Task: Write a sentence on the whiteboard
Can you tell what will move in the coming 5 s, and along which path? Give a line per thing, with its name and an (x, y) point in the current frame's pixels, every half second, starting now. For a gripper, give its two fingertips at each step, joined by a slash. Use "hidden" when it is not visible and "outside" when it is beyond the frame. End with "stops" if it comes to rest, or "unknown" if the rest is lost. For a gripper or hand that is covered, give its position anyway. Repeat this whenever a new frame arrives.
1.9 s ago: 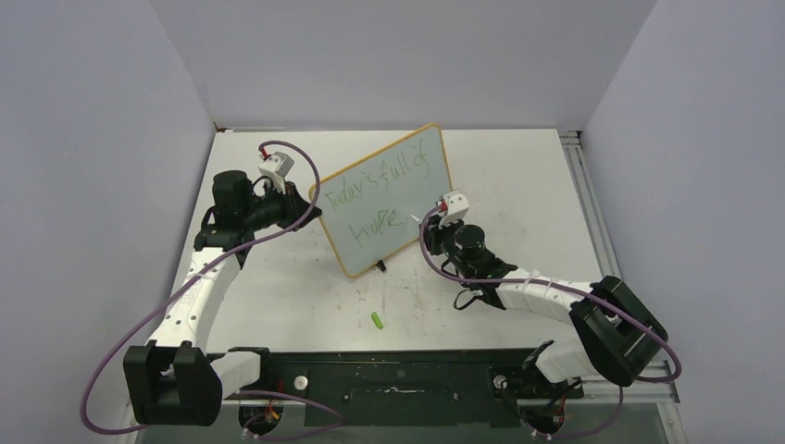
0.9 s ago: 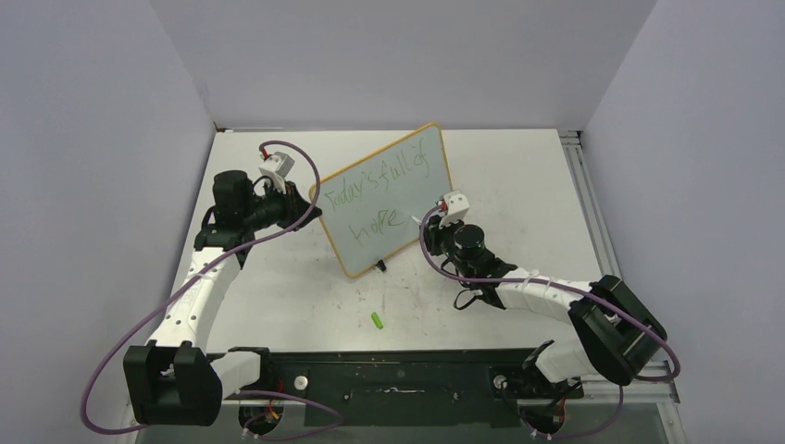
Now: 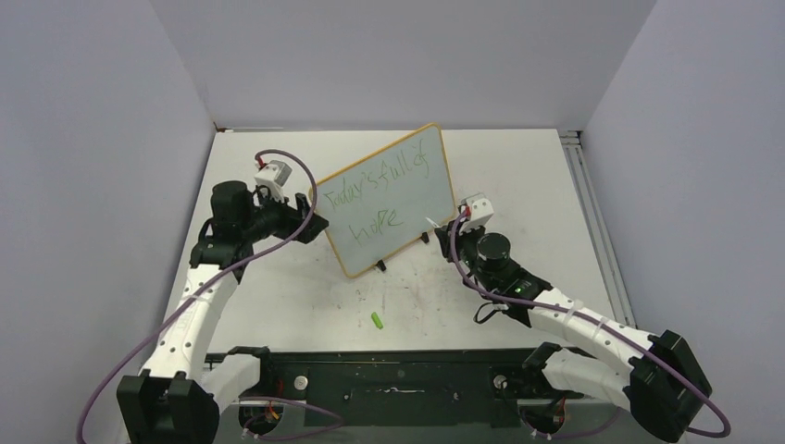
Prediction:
white marker pen: (442, 231) (442, 240) (452, 242) (457, 243) (458, 243) (461, 243) (461, 245) (460, 247) (459, 250) stops
robot's left gripper: (302, 213)/(327, 221) (301, 222)/(332, 239) (384, 297)/(406, 320) (374, 326)/(404, 334) (381, 330)/(410, 333) (384, 316)/(414, 319) (388, 304)/(414, 313) (366, 310)/(388, 320) (366, 308)/(384, 317) (379, 313)/(380, 314) (375, 293)/(389, 298)
robot's right gripper: (437, 229)/(442, 227) (435, 239)/(440, 237) (450, 240)/(455, 238) (453, 241)/(458, 240) (453, 242)/(459, 240) (457, 241)/(463, 240) (457, 242)/(463, 241) (456, 244)/(461, 243) (455, 245)/(461, 243) (450, 251)/(455, 249) (451, 255)/(457, 254)

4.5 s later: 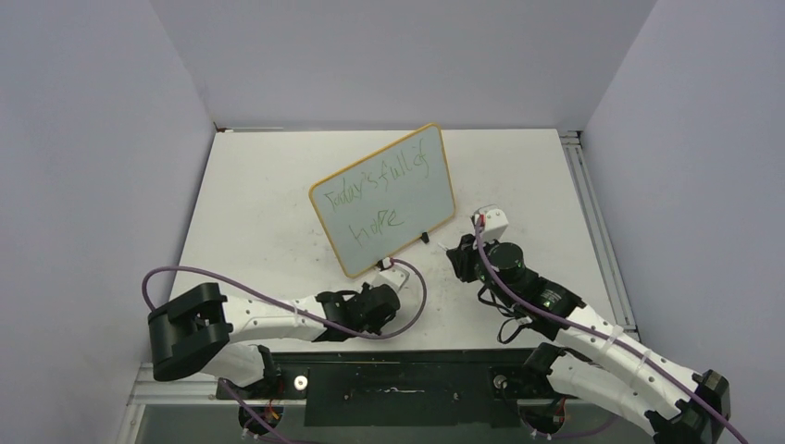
white marker pen: (454, 255) (462, 253) (469, 251) (471, 249) (470, 250) (466, 252) (463, 254) (433, 273) (420, 286) (417, 293) (413, 297)
green marker cap: hidden hidden hidden hidden hidden hidden (384, 291) (383, 300) (383, 305) stops
robot's left gripper: (379, 312)/(380, 313) (375, 294)/(390, 299) (380, 305)/(399, 310) (373, 304)/(387, 308) (376, 302)/(385, 305) (379, 300)/(382, 301) (382, 292)/(384, 294) (379, 297)/(380, 300) (380, 306)/(381, 309) stops
robot's right gripper: (449, 251)/(454, 250) (452, 255)/(457, 254) (462, 246)/(468, 245) (463, 246)/(468, 245) (462, 246)/(468, 245) (456, 250)/(461, 249) (459, 248)/(463, 247) (426, 274)/(428, 272) (423, 282)/(424, 280) (422, 289)/(423, 286) (417, 293)/(418, 290)

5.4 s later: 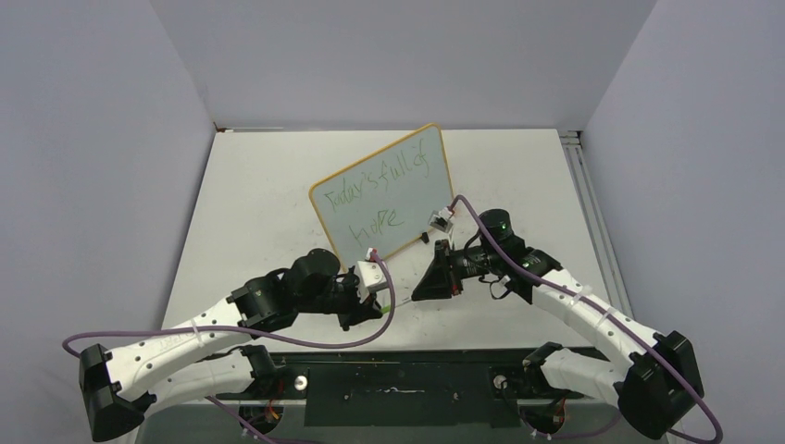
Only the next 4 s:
white marker pen: (410, 299) (403, 306) (400, 307) (397, 308) (394, 308) (408, 294) (436, 284) (436, 297) (437, 302)
green marker cap: (383, 310) (377, 316) (374, 318) (372, 319) (370, 318) (384, 301) (411, 285) (411, 294) (411, 297)
robot's left gripper: (381, 309)/(382, 312) (376, 315)/(377, 318) (372, 316)/(373, 319) (370, 318)/(371, 321) (368, 319)/(369, 322) (365, 288)/(374, 306) (309, 234)/(345, 249) (263, 225)/(302, 222) (240, 229)/(279, 218)
robot's right gripper: (412, 297)/(413, 294) (401, 305)/(402, 302) (395, 306)/(396, 303) (393, 308)/(393, 305) (390, 309)/(391, 306) (401, 285)/(403, 282) (428, 283)/(431, 282) (429, 285)/(445, 284) (484, 246)/(515, 256)

